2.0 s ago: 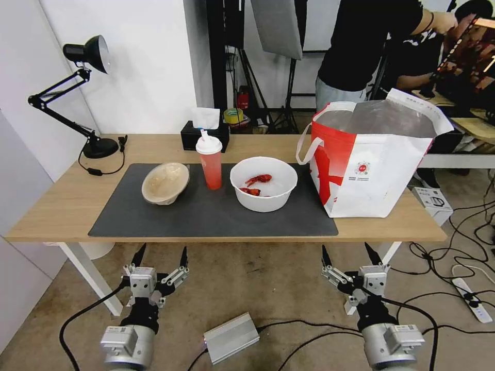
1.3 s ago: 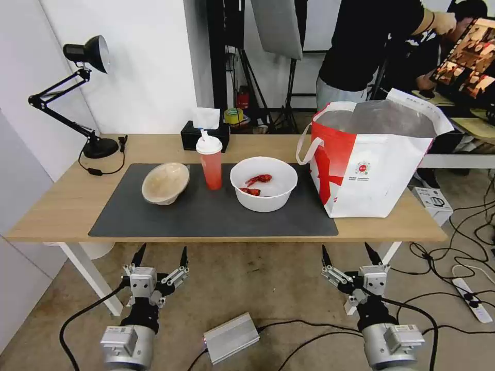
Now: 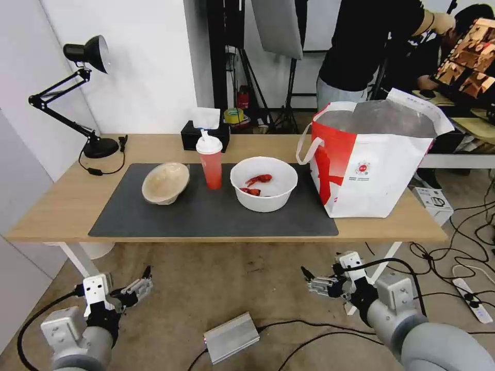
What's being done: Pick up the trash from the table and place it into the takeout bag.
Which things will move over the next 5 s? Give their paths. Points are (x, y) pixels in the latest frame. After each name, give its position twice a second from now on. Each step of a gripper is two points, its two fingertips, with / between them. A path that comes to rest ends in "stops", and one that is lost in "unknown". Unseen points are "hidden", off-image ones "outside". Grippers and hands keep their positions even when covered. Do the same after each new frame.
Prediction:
robot's left gripper: (106, 277)/(149, 266) (103, 267)/(146, 256) (101, 263)/(144, 251) (104, 260)/(147, 249) (104, 258)/(147, 247) (105, 256)/(147, 245) (104, 255)/(147, 244) (106, 254)/(148, 243) (110, 253)/(152, 243) (116, 252)/(158, 243) (119, 250)/(161, 241)
robot's right gripper: (338, 254)/(302, 268) (337, 252)/(301, 266) (337, 250)/(301, 264) (336, 234)/(300, 248) (330, 203)/(292, 220) (313, 171)/(279, 193) (300, 162)/(268, 186) (280, 161)/(253, 185) (274, 169)/(251, 192) (271, 175)/(251, 197) (268, 176)/(249, 198)

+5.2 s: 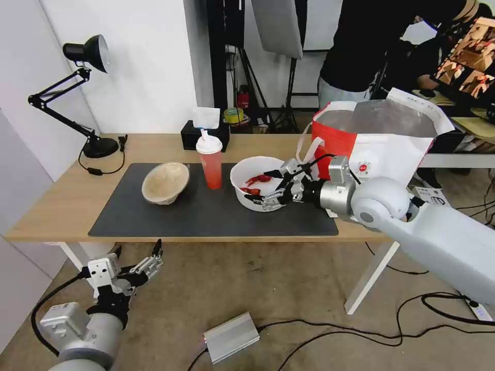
robot's left gripper: (119, 250)/(160, 241) (118, 250)/(159, 241) (120, 250)/(161, 240) (122, 247)/(163, 238) (125, 246)/(166, 237) (127, 245)/(167, 236) (129, 244)/(169, 235) (132, 244)/(171, 234) (133, 245)/(172, 235) (136, 245)/(175, 236) (139, 244)/(177, 235)
robot's right gripper: (267, 175)/(247, 197) (262, 171)/(243, 193) (259, 171)/(242, 194) (263, 173)/(246, 196) (267, 172)/(250, 194) (267, 171)/(251, 192) (267, 174)/(251, 194) (268, 177)/(252, 197) (263, 180)/(248, 200) (262, 183)/(248, 203) (261, 185)/(247, 205)

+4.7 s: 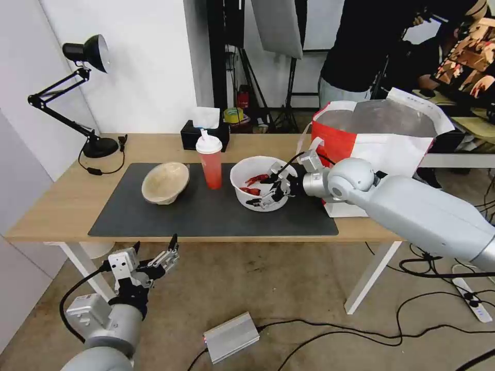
white plastic bowl: (264, 183) (264, 183) (264, 183) (264, 182) (265, 178) (266, 176) (269, 178) (273, 176) (274, 170) (273, 161) (271, 150)
robot's left gripper: (138, 245)/(176, 236) (141, 244)/(178, 235) (145, 243)/(183, 235) (148, 243)/(185, 235) (148, 244)/(185, 235) (149, 243)/(186, 234) (148, 242)/(185, 233) stops
robot's right gripper: (262, 183)/(248, 203) (260, 187)/(247, 207) (261, 188)/(248, 207) (261, 191)/(249, 208) (257, 198)/(252, 205) (254, 202)/(254, 202) (255, 197)/(255, 197) (257, 192)/(257, 192) (256, 179)/(256, 179) (254, 172)/(254, 172) (252, 162)/(252, 162)

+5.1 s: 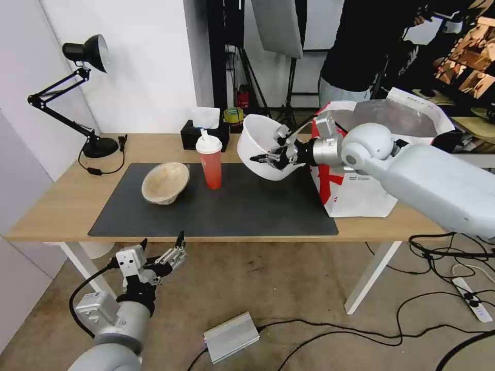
white plastic bowl: (270, 148) (267, 138) (265, 125) (264, 116) (266, 103) (266, 90) (266, 80) (267, 74) (267, 67) (269, 62) (273, 53)
robot's right gripper: (252, 159)/(252, 159) (248, 148)/(248, 148) (246, 135)/(246, 135) (246, 127)/(246, 127) (246, 112)/(246, 112) (246, 98)/(246, 98) (245, 89)/(245, 89) (246, 82)/(246, 82) (245, 78)/(245, 78) (249, 67)/(249, 67) (251, 60)/(251, 60)

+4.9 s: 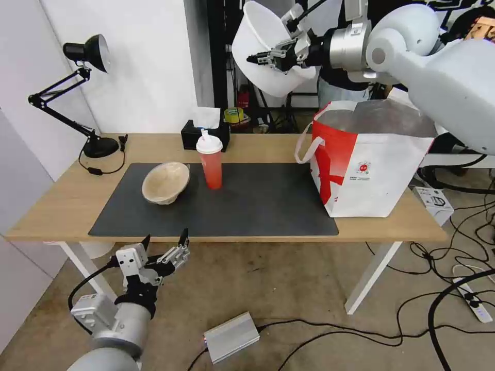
white plastic bowl: (271, 51) (278, 61) (288, 68) (302, 71) (328, 77) (341, 84) (354, 91) (361, 97) (359, 109) (357, 118) (353, 124)
robot's right gripper: (250, 59)/(250, 59) (257, 68)/(257, 68) (268, 75)/(268, 75) (283, 76)/(283, 76) (309, 81)/(309, 81) (329, 86)/(329, 86) (340, 92)/(340, 93) (342, 98)/(342, 98) (342, 112)/(342, 112) (338, 120)/(338, 120) (337, 120)/(334, 121)

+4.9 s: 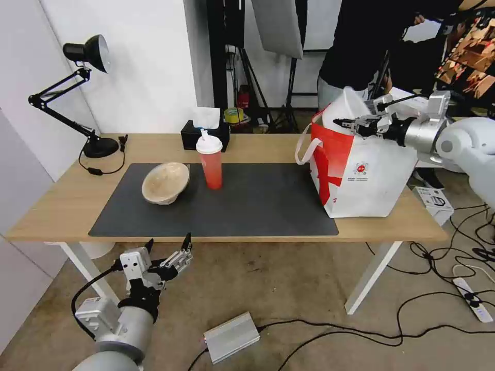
robot's left gripper: (151, 243)/(190, 235) (154, 242)/(192, 235) (154, 244)/(192, 237) (149, 244)/(188, 236) (146, 244)/(186, 236) (143, 248)/(182, 239) (133, 252)/(173, 242) stops
robot's right gripper: (337, 120)/(335, 121) (344, 114)/(331, 120) (348, 109)/(328, 119) (352, 92)/(330, 104) (344, 85)/(314, 99) (356, 99)/(316, 107) (347, 139)/(308, 145) (340, 175)/(302, 181) (339, 202)/(302, 207) (339, 221)/(302, 226) (336, 235)/(300, 240)

